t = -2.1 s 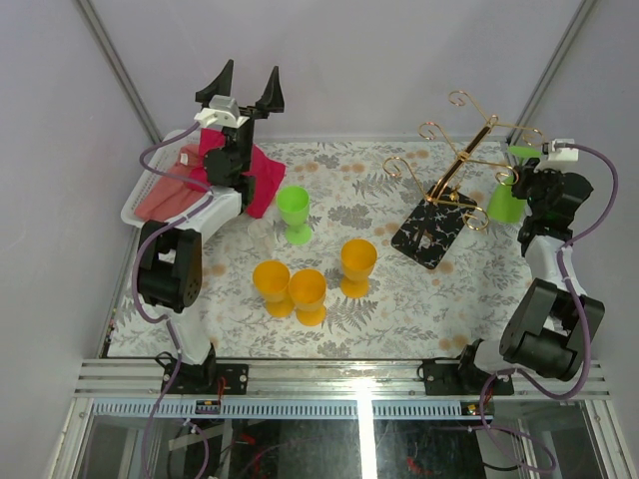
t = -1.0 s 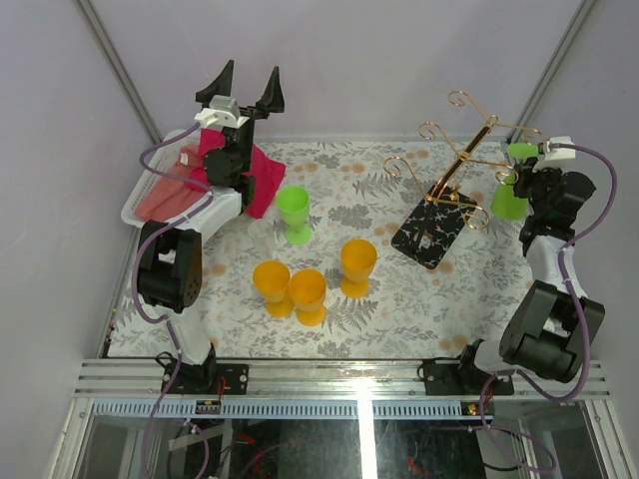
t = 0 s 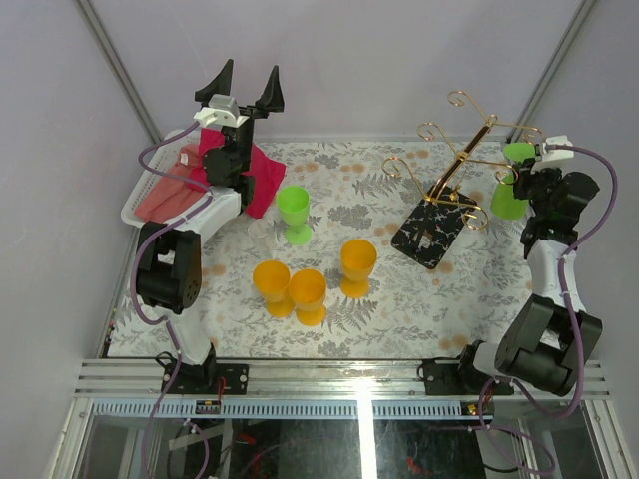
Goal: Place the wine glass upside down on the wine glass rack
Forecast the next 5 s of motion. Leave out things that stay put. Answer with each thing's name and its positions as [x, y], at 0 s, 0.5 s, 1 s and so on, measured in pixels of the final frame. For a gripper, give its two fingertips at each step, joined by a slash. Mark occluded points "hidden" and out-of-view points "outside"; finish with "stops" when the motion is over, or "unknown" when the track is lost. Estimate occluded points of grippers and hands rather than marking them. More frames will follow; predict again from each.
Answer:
green plastic wine glass: [510, 190] [513, 186] [515, 182] [512, 175] [509, 169] [506, 167] [505, 165] [508, 165] [511, 166] [512, 168] [512, 172]
robot's right gripper: [515, 165]/[519, 164] [516, 164]/[519, 164] [522, 157]/[525, 157] [523, 155]/[526, 155] [519, 147]/[522, 147] [512, 144]/[515, 144] [516, 143]/[520, 143] [524, 144]/[528, 145] [526, 144]/[530, 145] [526, 141]/[529, 142] [524, 146]/[527, 147]

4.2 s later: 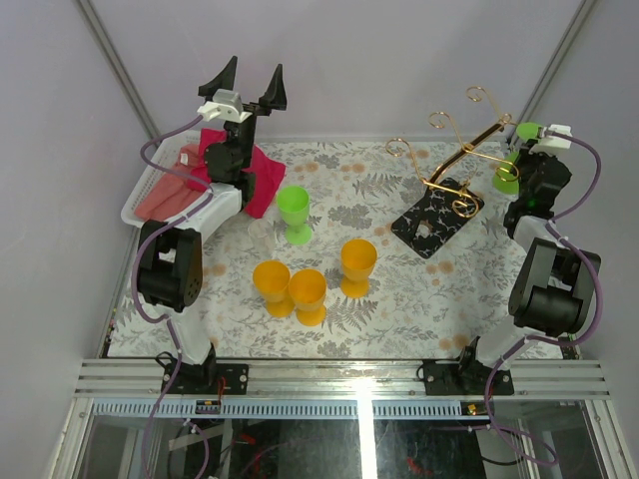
green plastic wine glass: [512, 167] [512, 170] [512, 174] [505, 183] [496, 196] [490, 209] [489, 222] [490, 238] [484, 246] [472, 245] [468, 231]
robot's left gripper: [231, 55]/[273, 61] [231, 55]/[273, 61] [231, 51]/[273, 56] [234, 52]/[276, 58] [234, 52]/[276, 58] [235, 48]/[277, 54] [237, 47]/[278, 53] [240, 47]/[281, 53] [242, 47]/[282, 53] [246, 62]/[285, 68] [266, 70]/[303, 84]
robot's right gripper: [527, 144]/[530, 144] [524, 142]/[527, 142] [523, 153]/[526, 153] [514, 157]/[518, 157] [493, 174]/[496, 173] [494, 187]/[497, 187] [489, 202]/[492, 201] [487, 217]/[491, 217] [482, 219]/[485, 218] [468, 229]/[470, 228] [468, 205]/[471, 204]

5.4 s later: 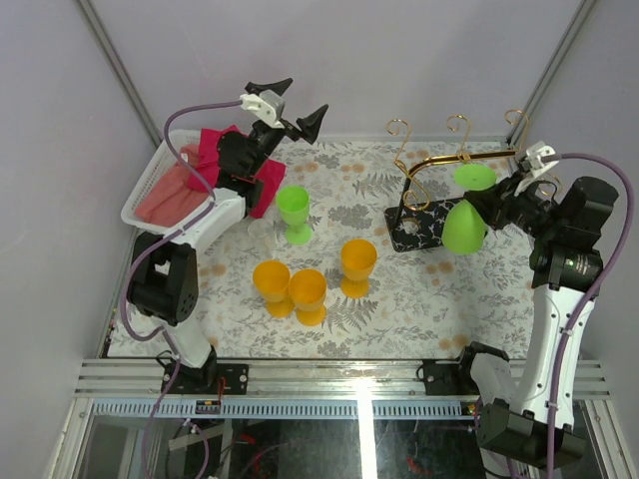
green plastic wine glass: [466, 217] [432, 175] [392, 176] [376, 183] [368, 185] [368, 189] [368, 190] [377, 189] [375, 183] [359, 162] [352, 157]
robot's left gripper: [291, 78]/[325, 101] [332, 95]/[360, 133] [333, 109]/[358, 148] [333, 109]/[359, 150] [337, 117]/[360, 158] [342, 127]/[358, 156] [350, 144]/[352, 147] [350, 148]/[351, 149] [344, 147]/[345, 148] [321, 133]/[321, 133] [313, 130]/[314, 130]
robot's right gripper: [466, 192]/[469, 190] [432, 149]/[433, 147] [384, 150]/[385, 148] [367, 160]/[368, 158] [360, 160]/[360, 158] [359, 165]/[360, 163] [357, 166]/[358, 164] [358, 163]/[363, 156] [365, 155]/[378, 141] [376, 151]/[395, 136] [394, 148]/[405, 139]

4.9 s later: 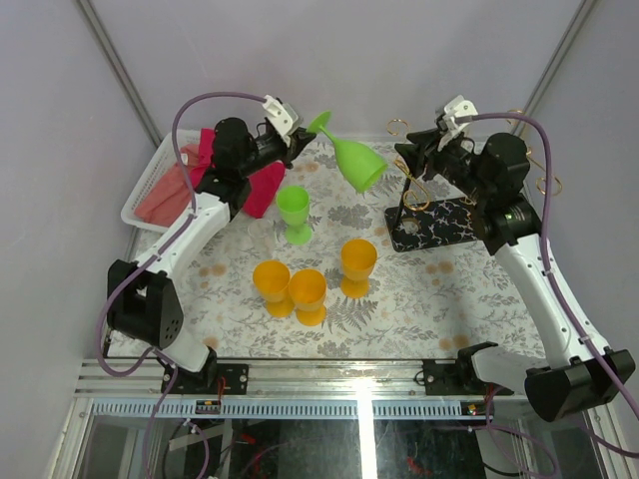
green plastic wine glass: [352, 158] [352, 154] [352, 151] [352, 151] [356, 130] [359, 173] [351, 196] [347, 201] [344, 209] [346, 215] [350, 218]
robot's left gripper: [314, 131]/[315, 132] [313, 124]/[314, 125] [315, 130]/[315, 130] [306, 121]/[322, 141] [272, 119]/[302, 144] [248, 95]/[285, 119] [248, 100]/[285, 124] [247, 101]/[285, 125] [247, 101]/[284, 126] [247, 105]/[284, 130] [246, 107]/[283, 131]
robot's right gripper: [395, 145]/[407, 135] [388, 159]/[398, 147] [382, 156]/[389, 146] [384, 150]/[384, 150] [386, 120]/[386, 120] [385, 163]/[385, 163] [377, 191]/[377, 191] [370, 198]/[370, 198] [363, 200]/[363, 200] [367, 210]/[367, 210] [364, 215]/[370, 211]

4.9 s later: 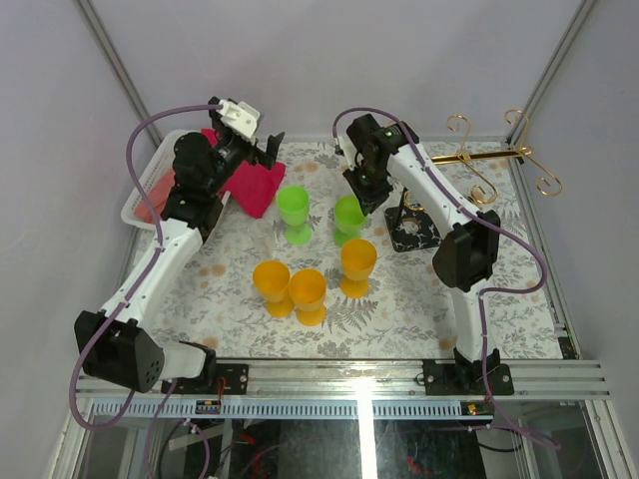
robot's left gripper: [246, 106]/[283, 131] [246, 107]/[283, 131] [246, 107]/[283, 131] [245, 106]/[283, 131] [230, 90]/[273, 107] [228, 92]/[271, 108] [233, 96]/[275, 112] [233, 97]/[274, 113] [235, 101]/[275, 117] [236, 94]/[276, 111] [235, 95]/[275, 111]
robot's right gripper: [365, 214]/[369, 212] [358, 213]/[377, 203] [349, 186]/[380, 171] [345, 168]/[378, 153] [361, 118]/[401, 104] [437, 107]/[478, 109] [499, 118]/[537, 133] [495, 120]/[533, 134] [493, 124]/[530, 138] [511, 119]/[551, 134] [517, 147]/[553, 165]

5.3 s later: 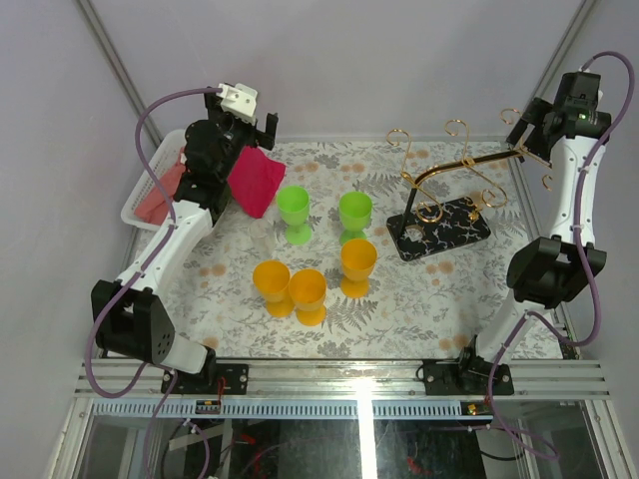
robot's right gripper: [515, 146]/[550, 163] [493, 132]/[524, 150] [479, 118]/[505, 135] [496, 120]/[528, 136] [509, 108]/[544, 124] [525, 136]/[565, 148] [528, 153]/[569, 163] [514, 137]/[553, 145] [495, 129]/[530, 137] [483, 126]/[516, 134] [466, 112]/[496, 117]

